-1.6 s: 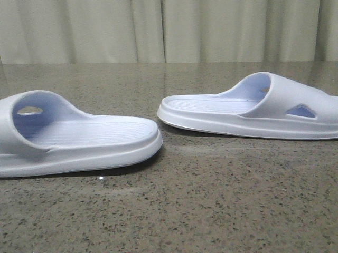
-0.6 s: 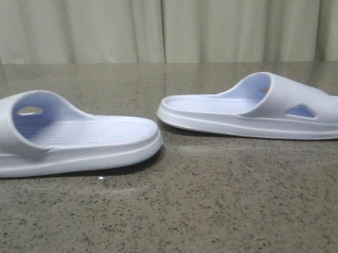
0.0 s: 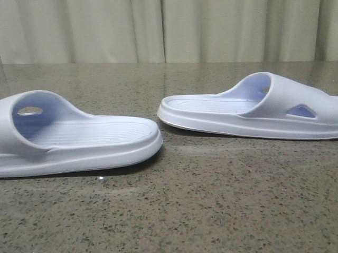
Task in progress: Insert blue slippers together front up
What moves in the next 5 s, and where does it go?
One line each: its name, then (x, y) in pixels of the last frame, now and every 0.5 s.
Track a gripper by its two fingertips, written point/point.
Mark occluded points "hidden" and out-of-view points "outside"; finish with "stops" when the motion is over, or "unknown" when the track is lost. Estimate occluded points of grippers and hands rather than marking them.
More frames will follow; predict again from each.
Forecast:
pale blue slipper: (68, 138) (68, 138) (68, 138) (68, 138) (68, 138) (68, 138) (68, 138) (70, 138) (73, 137) (73, 124) (73, 99)

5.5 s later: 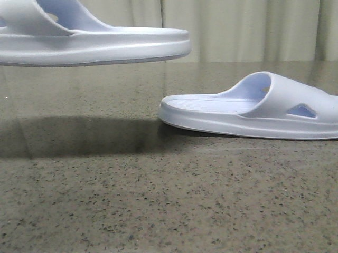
pale blue slipper: (80, 38) (80, 41) (80, 42) (80, 42) (80, 42) (80, 43) (80, 40) (83, 33) (94, 24) (94, 35) (83, 38)
pale blue slipper: (255, 111) (255, 111) (255, 111) (250, 110) (251, 92) (257, 63) (213, 29) (162, 2) (140, 2) (131, 4) (133, 6)
right gripper: outside outside outside (321, 40)/(312, 92) (324, 38)/(320, 79) (329, 34)/(333, 59) outside outside outside outside outside

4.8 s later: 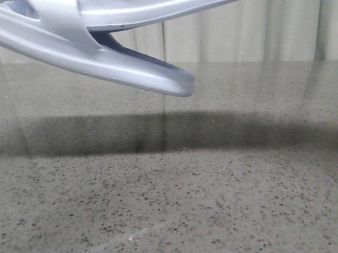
pale blue slipper: (84, 46) (82, 30) (82, 35) (75, 62) (91, 51) (138, 20) (145, 25) (124, 60) (129, 91) (130, 101) (130, 109)
pale blue slipper: (135, 7) (133, 4) (142, 8) (162, 27) (185, 24) (201, 3) (224, 8) (234, 37) (231, 60) (233, 74) (230, 79)
left gripper: outside outside outside outside outside outside outside (27, 13)/(19, 35) (43, 55)/(35, 74) (50, 66)/(39, 90) (55, 64)/(38, 103)

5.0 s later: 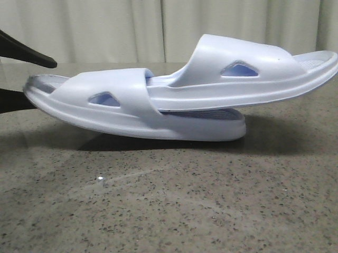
pale blue slipper: (130, 109) (132, 117) stops
pale blue slipper: (230, 79) (226, 84) stops
left gripper: (55, 64)/(38, 103) (29, 64)/(9, 108) outside outside outside outside outside outside outside outside outside

